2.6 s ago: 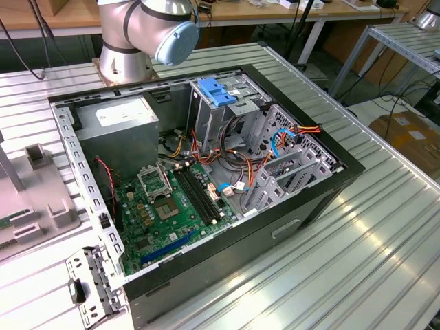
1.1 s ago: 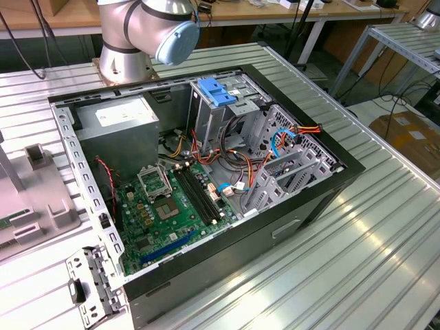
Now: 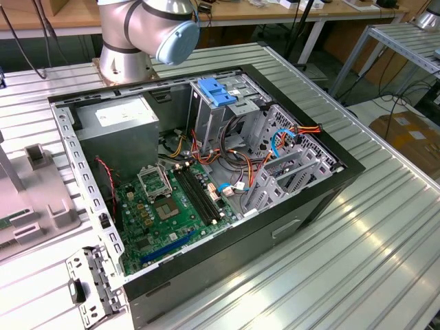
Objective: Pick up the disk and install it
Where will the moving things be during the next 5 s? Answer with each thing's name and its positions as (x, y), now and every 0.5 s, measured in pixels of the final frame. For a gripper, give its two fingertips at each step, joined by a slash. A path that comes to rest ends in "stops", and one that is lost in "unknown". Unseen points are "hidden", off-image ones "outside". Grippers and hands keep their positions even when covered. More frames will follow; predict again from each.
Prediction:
hard disk in blue caddy: (1, 78) (3, 74) (4, 70) (5, 66) (6, 62) (8, 58) (9, 54) (11, 50) (13, 46) (14, 45) (16, 44)

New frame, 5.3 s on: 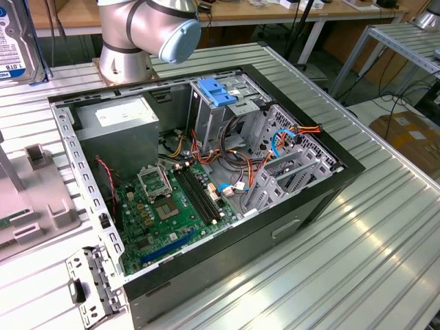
hard disk in blue caddy: (17, 43) (20, 41) (23, 41) (25, 41) (27, 40) (30, 40) (32, 40) (34, 40) (37, 41) (40, 42) (42, 42)
gripper: outside outside outside outside outside outside/(1, 31) (0, 21)/(6, 32) (4, 23)/(10, 34) (9, 25)/(15, 36) (13, 26)/(19, 37) (16, 27)/(22, 38)

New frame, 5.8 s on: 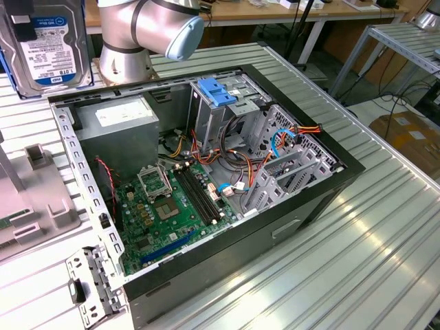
hard disk in blue caddy: (47, 43) (49, 44) (52, 45) (55, 45) (58, 46) (63, 48) (67, 48) (71, 48) (76, 49) (82, 49) (87, 49)
gripper: (21, 29)/(27, 40) (24, 30)/(30, 41) (27, 31)/(33, 42) (31, 32)/(37, 43) (34, 33)/(40, 44) (39, 34)/(45, 46) (44, 35)/(50, 46) (47, 36)/(54, 47) (54, 36)/(61, 48) (60, 37)/(66, 48) (67, 37)/(74, 48)

